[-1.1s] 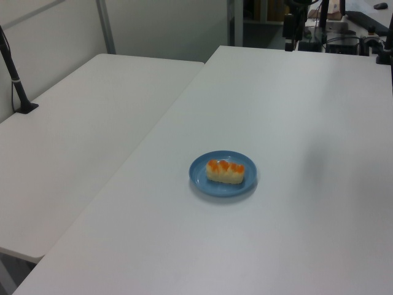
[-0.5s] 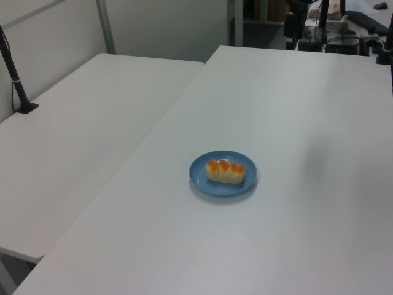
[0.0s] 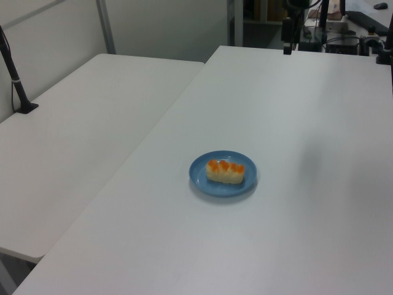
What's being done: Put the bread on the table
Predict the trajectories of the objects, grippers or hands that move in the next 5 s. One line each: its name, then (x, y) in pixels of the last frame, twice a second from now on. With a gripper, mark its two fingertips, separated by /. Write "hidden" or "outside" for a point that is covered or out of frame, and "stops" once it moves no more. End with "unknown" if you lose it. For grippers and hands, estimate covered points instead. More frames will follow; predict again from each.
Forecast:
yellow bread with orange top: (225, 171) (225, 171) (225, 171) (225, 171) (223, 171) (219, 168) (220, 156) (232, 121) (255, 90) (271, 91) (270, 94)
gripper: (295, 43)/(288, 54) (276, 73)/(271, 85) (248, 128)/(237, 143) (231, 151)/(220, 168) (228, 169)/(220, 183) (219, 165)/(215, 171) (219, 159)/(215, 165) (231, 123)/(227, 128) (256, 90)/(253, 95) (273, 90)/(271, 96) (271, 87)/(267, 99)

